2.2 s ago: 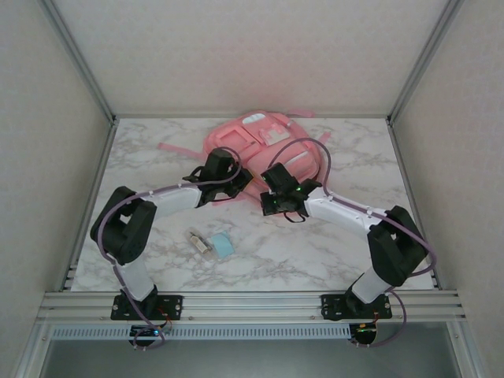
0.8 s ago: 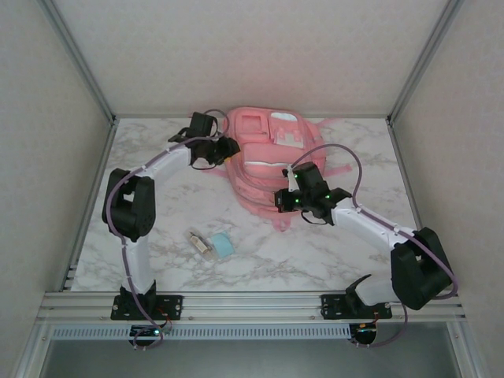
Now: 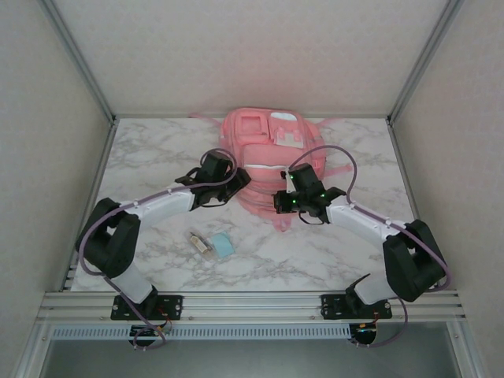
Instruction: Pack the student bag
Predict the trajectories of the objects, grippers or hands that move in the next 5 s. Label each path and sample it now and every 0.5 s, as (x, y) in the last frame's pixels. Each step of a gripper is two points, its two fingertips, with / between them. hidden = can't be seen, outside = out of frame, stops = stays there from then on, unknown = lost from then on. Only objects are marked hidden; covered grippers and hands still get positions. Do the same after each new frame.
robot's left gripper: (234, 182)/(244, 172) (234, 175)/(234, 175) (205, 160)/(206, 160) (225, 175)/(239, 159) (244, 188)/(250, 181) (240, 185)/(244, 181) (230, 185)/(234, 181) (219, 189)/(224, 185) (211, 187)/(218, 180) (213, 186)/(225, 177) (219, 191)/(232, 183)
robot's right gripper: (276, 193)/(277, 193) (293, 190)/(294, 190) (297, 185)/(297, 185) (279, 192)/(280, 193) (287, 192)/(288, 193) (305, 181)/(305, 181) (312, 159)/(313, 159) (313, 144)/(314, 144) (312, 131)/(323, 132) (286, 151)/(295, 155) (288, 153)/(297, 158)

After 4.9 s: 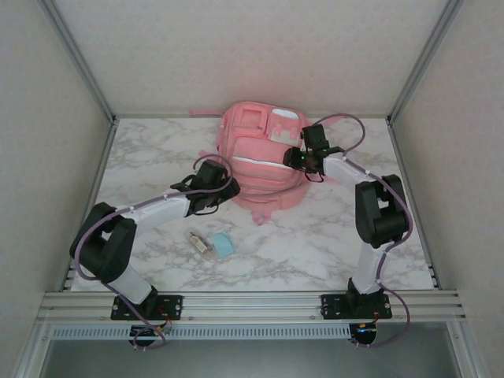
pink backpack: (265, 156) (266, 157) (267, 158) (265, 158) (267, 159) (271, 161) (269, 161) (274, 162) (279, 163) stops
robot's left gripper: (219, 188)/(232, 180) (228, 191)/(233, 188) (228, 191)/(234, 187) (227, 191)/(234, 187) (227, 191)/(234, 187) (224, 192)/(234, 187) (230, 186)/(245, 181) (234, 180)/(247, 176) (225, 165)/(244, 160) (235, 185)/(254, 180) (212, 173)/(232, 164)
robot's right gripper: (289, 151)/(299, 157) (280, 164)/(289, 168) (279, 177)/(289, 181) (289, 155)/(299, 160) (279, 166)/(287, 171) (283, 174)/(292, 179) (288, 166)/(295, 170) (290, 166)/(291, 166) (281, 171)/(282, 171) (266, 173)/(272, 182) (255, 180)/(262, 190)

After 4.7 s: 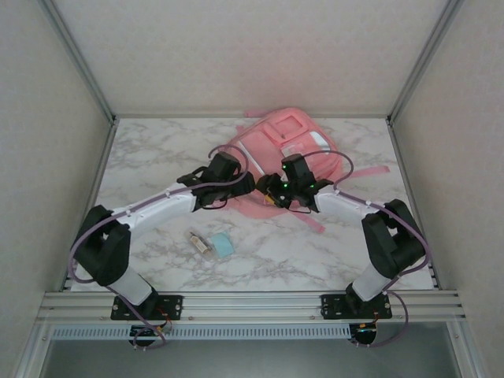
pink backpack: (280, 163) (280, 163) (280, 163) (280, 163) (280, 163) (280, 163) (272, 164) (264, 167) (267, 168) stops
robot's left gripper: (226, 180)/(246, 173) (214, 175)/(234, 168) (238, 189)/(258, 188) (253, 188)/(270, 189) (257, 191)/(263, 191) (250, 187)/(251, 187) (243, 179)/(243, 179) (264, 185)/(264, 185) (276, 184)/(276, 184) (274, 187)/(274, 187) (249, 189)/(249, 189)
robot's right gripper: (257, 179)/(264, 189) (273, 174)/(281, 183) (282, 170)/(290, 179) (281, 172)/(281, 172) (280, 173)/(280, 173) (282, 172)/(282, 173) (288, 166)/(288, 167) (295, 144)/(304, 153) (300, 164)/(305, 177) (286, 174)/(286, 175) (292, 171)/(292, 172)

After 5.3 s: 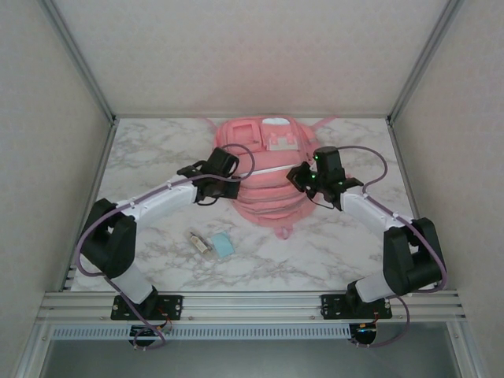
robot's left gripper: (229, 179)/(229, 179) (226, 166)/(226, 167) (226, 159)/(232, 161) (185, 154)/(213, 149) (164, 165)/(190, 153) (165, 170)/(190, 157) (165, 170)/(190, 157) (164, 169)/(190, 156) (165, 169)/(190, 156) (167, 167)/(192, 154) (218, 149)/(247, 153)
robot's right gripper: (290, 168)/(291, 168) (287, 164)/(288, 164) (295, 161)/(296, 162) (268, 170)/(288, 176) (223, 227)/(247, 222) (206, 236)/(227, 229) (205, 235)/(230, 226) (208, 236)/(229, 228) (213, 240)/(225, 236) (228, 224)/(238, 221) (300, 180)/(310, 183)

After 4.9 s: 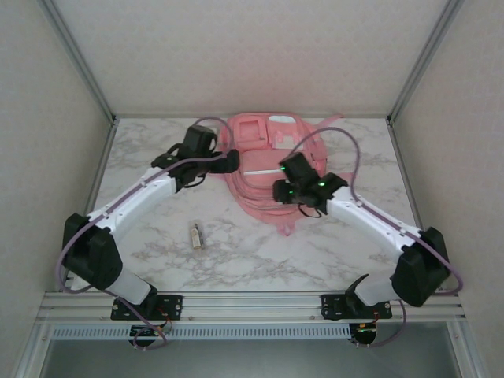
light blue notepad: hidden (337, 204) (334, 203) (332, 202) (312, 196) (292, 191) (292, 192) (292, 193) (293, 195) (291, 186) (276, 173)
robot's left gripper: (203, 151)/(232, 150) (256, 162)/(276, 175) (267, 173)/(278, 185) (275, 169)/(275, 169) (275, 157)/(275, 157) stops
robot's right gripper: (279, 180)/(290, 183) (337, 187)/(345, 193) (335, 188)/(342, 194) (330, 184)/(337, 190) (304, 174)/(308, 181) (291, 158)/(301, 176) (291, 165)/(304, 180) (289, 181)/(302, 189) (294, 184)/(297, 187) (292, 175)/(292, 176) (280, 162)/(280, 162)

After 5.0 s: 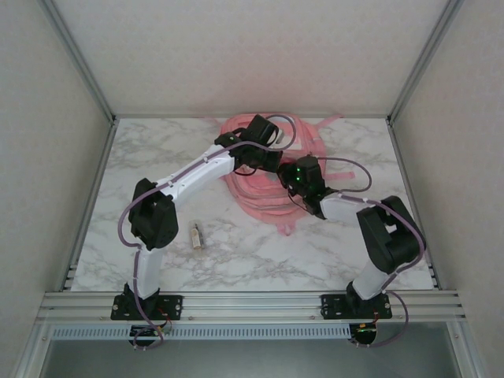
small clear stationery case: (197, 236) (197, 236) (197, 236) (197, 236) (197, 236) (197, 236) (199, 229) (208, 209) (223, 187) (236, 185) (270, 176)
robot's left gripper: (276, 155)/(276, 155) (276, 148)/(276, 148) (276, 150)/(276, 150) (241, 158)/(270, 160) (185, 205)/(215, 200) (182, 230)/(208, 222) (187, 230)/(202, 226) (198, 193)/(210, 188) (214, 175)/(223, 167) (219, 179)/(228, 170) (207, 168)/(230, 153)
robot's right gripper: (280, 161)/(280, 162) (282, 152)/(285, 169) (289, 161)/(301, 182) (298, 169)/(319, 186) (289, 171)/(311, 186) (285, 172)/(306, 188) (285, 173)/(306, 189) (262, 178)/(283, 189) (229, 190)/(244, 194) (228, 189)/(231, 190) (236, 185)/(240, 187)

